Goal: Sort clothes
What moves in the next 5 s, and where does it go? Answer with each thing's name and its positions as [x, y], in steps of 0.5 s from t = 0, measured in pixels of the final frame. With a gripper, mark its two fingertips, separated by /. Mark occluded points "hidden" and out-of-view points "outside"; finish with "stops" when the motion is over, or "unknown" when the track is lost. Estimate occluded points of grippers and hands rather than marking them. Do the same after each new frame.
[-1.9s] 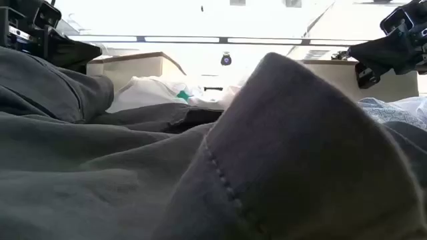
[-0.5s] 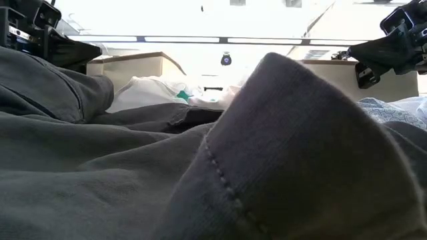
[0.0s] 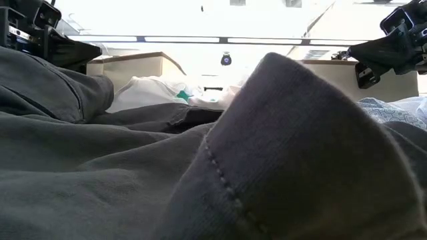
white linen shirt: [230, 107] [230, 107] [230, 107] [230, 107] [230, 107] [231, 107] [233, 108] [240, 47] [245, 44] [225, 45] [213, 72]
white stitched garment: [410, 115] [410, 115] [410, 115] [410, 115] [410, 115] [410, 115] [410, 115] [410, 112] [379, 77] [367, 61] hidden
dark gray trousers: [207, 157] [207, 157] [207, 157] [207, 157] [207, 157] [207, 157] [207, 157] [210, 150] [213, 149] [213, 148] [213, 152]
sheer white garment: [157, 103] [157, 103] [157, 103] [157, 103] [157, 103] [157, 103] [157, 103] [177, 73] [170, 97] [169, 107] hidden
teal garment: [190, 103] [190, 103] [190, 103] [190, 103] [190, 103] [190, 104] [192, 105] hidden [237, 117] [237, 117] hidden
robot's left gripper: [103, 54]/[103, 54] [104, 46]/[103, 46] outside outside outside [258, 99]/[268, 96] [261, 139]/[261, 140] outside outside outside outside

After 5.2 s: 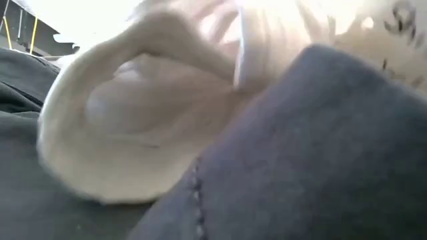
white linen shirt: [213, 87] [208, 92] [205, 94] [202, 96] [200, 98] [210, 103] [230, 89] [248, 45] [244, 12] [171, 22] [151, 31]
white stitched garment: hidden hidden hidden hidden hidden hidden [398, 87] [375, 96] [357, 103] stops
dark gray trousers: [213, 155] [213, 155] [213, 155] [213, 155] [213, 155] [211, 160] [206, 166] [205, 168] stops
robot's left gripper: outside [215, 24]/[215, 24] outside outside [258, 87]/[253, 54] [259, 173]/[248, 174] [278, 132]/[277, 133] outside outside outside outside

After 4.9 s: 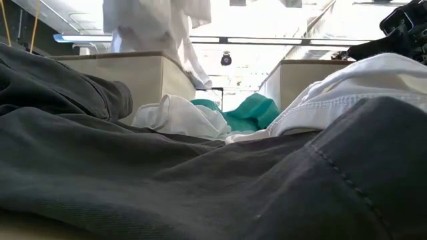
white linen shirt: [155, 30] [137, 33] hidden hidden hidden hidden hidden hidden hidden hidden hidden
robot's left gripper: outside outside [115, 24]/[116, 24] [130, 96]/[130, 96] [136, 128]/[138, 128] [140, 78]/[147, 76] [123, 106]/[129, 108] [121, 116]/[126, 118] [159, 18]/[164, 14] outside [301, 13]/[301, 1]

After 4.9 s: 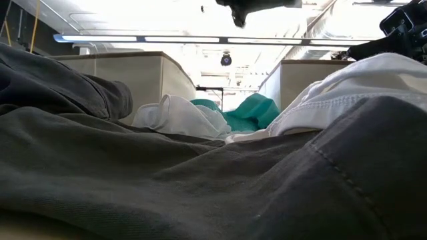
white stitched garment: [357, 103] [357, 103] [359, 105] [335, 78] [311, 51] [287, 23] [177, 23] hidden hidden hidden hidden
robot's left gripper: [294, 1]/outside [300, 75]/[286, 63] [294, 158]/[281, 161] [309, 66]/[309, 66] outside outside outside [144, 64]/[144, 64] [131, 125]/[132, 126] [154, 83]/[162, 77] [177, 34]/[181, 23]

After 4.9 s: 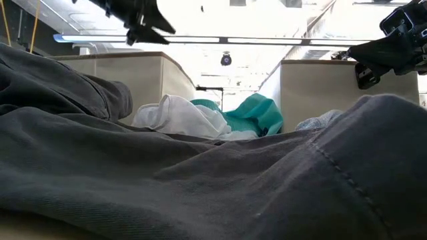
blue patterned shirt: [344, 130] [344, 130] [344, 130] [344, 130] [343, 130] [330, 123] [300, 91] [282, 62] [288, 76] [292, 86] [285, 78]
robot's left gripper: [170, 43]/[176, 33] [190, 15]/[190, 1] [200, 21]/[202, 8] [200, 23]/[201, 10] [199, 26]/[201, 13] [200, 23]/[201, 10] outside outside [288, 27]/[295, 15] [300, 48]/[307, 36] [299, 41]/[300, 39]
robot's right gripper: [348, 53]/[348, 53] [346, 41]/[346, 41] outside [369, 14]/[355, 30] outside/[420, 118] [395, 175]/[390, 174] [312, 35]/[312, 36] [295, 20]/[295, 21] [293, 25]/[292, 26] [294, 15]/[293, 17] outside/[297, 11]

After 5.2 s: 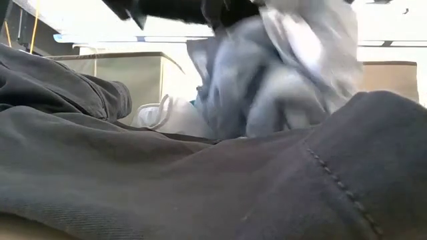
blue patterned shirt: [280, 73] [217, 3] [133, 17] hidden hidden hidden hidden hidden hidden hidden hidden
robot's left gripper: [279, 16]/[280, 16] outside outside [151, 85]/[152, 85] [148, 132]/[153, 132] [146, 81]/[155, 76] [130, 123]/[139, 122] [142, 98]/[150, 95] [159, 51]/[164, 43] [169, 50]/[173, 43] [176, 49]/[180, 42]
robot's right gripper: outside outside/[328, 2] outside/[329, 11] [335, 2]/[326, 12] [334, 2]/[326, 13] [333, 2]/[326, 14] [332, 1]/[325, 13] outside/[317, 8] outside/[243, 2] [227, 99]/[228, 96] [247, 151]/[243, 150]

